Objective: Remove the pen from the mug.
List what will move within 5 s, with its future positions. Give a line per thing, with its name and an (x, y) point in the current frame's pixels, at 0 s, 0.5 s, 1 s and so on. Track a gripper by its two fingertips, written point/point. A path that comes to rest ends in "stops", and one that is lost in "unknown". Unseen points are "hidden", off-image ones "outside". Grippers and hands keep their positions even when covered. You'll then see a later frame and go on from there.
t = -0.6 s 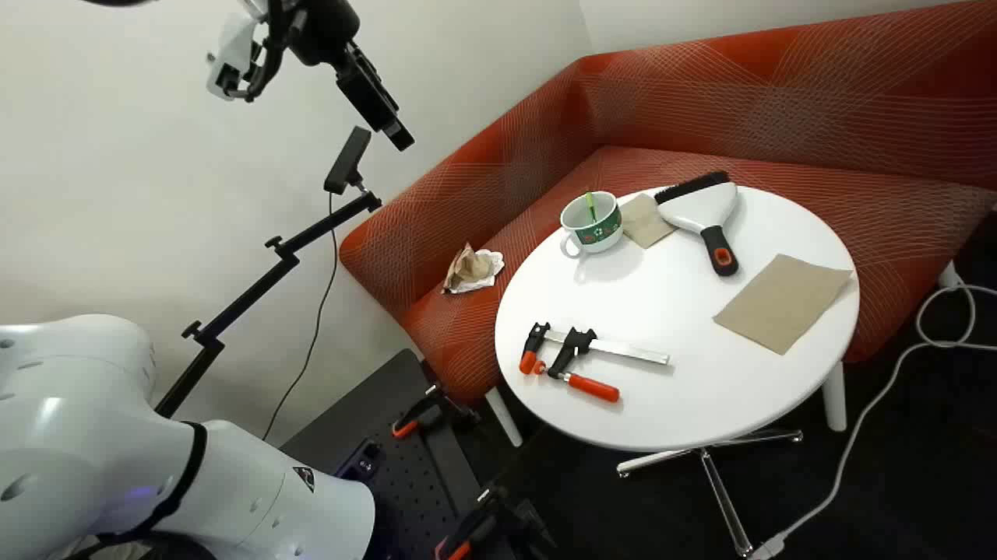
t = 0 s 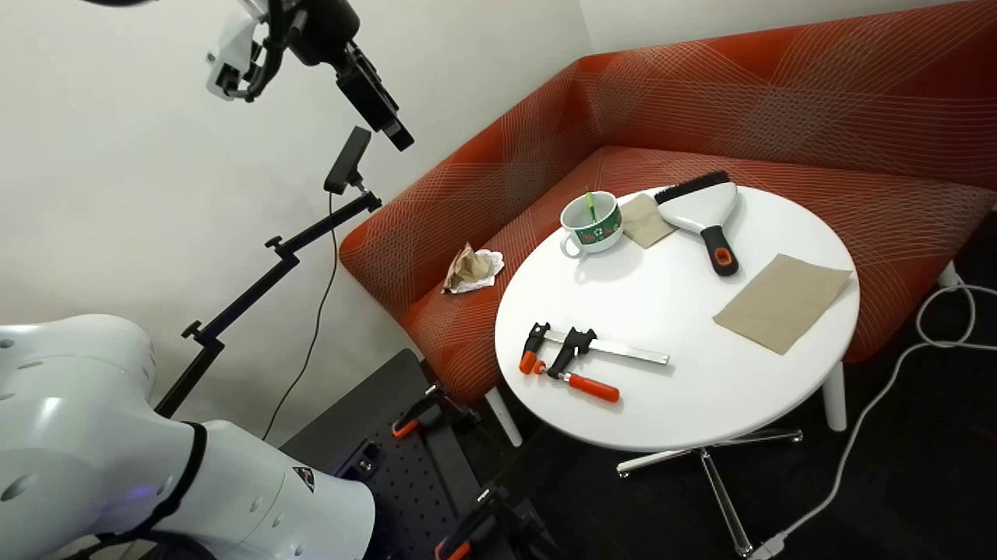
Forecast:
gripper: (410, 142)/(395, 112) (414, 142)/(398, 114) (465, 135)/(440, 123) (514, 136)/(480, 135) (516, 135)/(483, 134) (529, 145)/(493, 145) (565, 164)/(527, 168) (585, 178)/(547, 183) (592, 190)/(565, 193) (598, 202)/(572, 203) (603, 206)/(580, 207)

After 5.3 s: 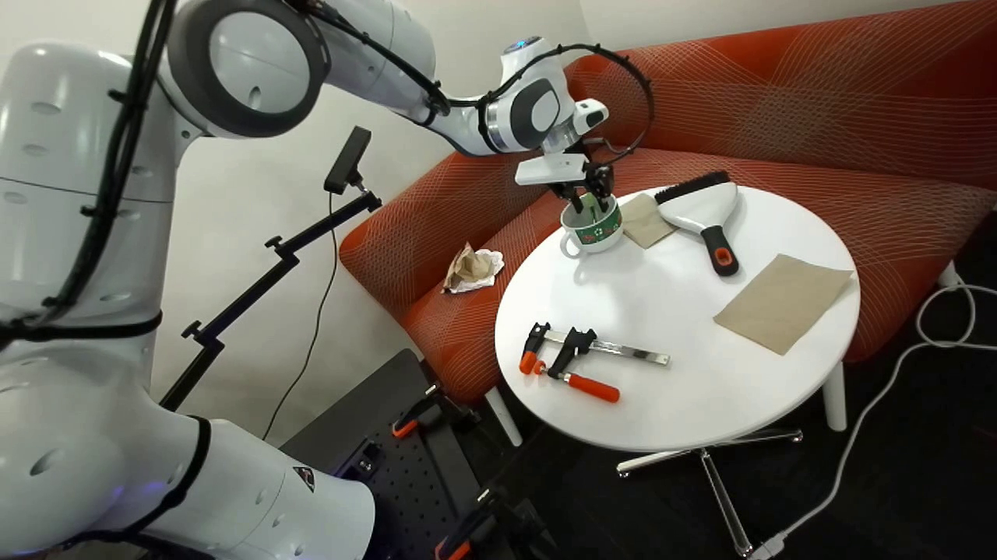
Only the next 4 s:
green pen: (594, 218) (593, 219) (586, 210) (567, 174) (550, 193) (535, 241) (538, 271) (551, 289) (561, 297)
gripper: (606, 208)/(582, 210) (601, 215)/(591, 216) (592, 206)/(588, 207) (575, 160)/(571, 162) (549, 182)/(545, 183) (529, 245)/(526, 243) (546, 273)/(544, 270) (551, 291)/(547, 280) (555, 289)/(545, 263)

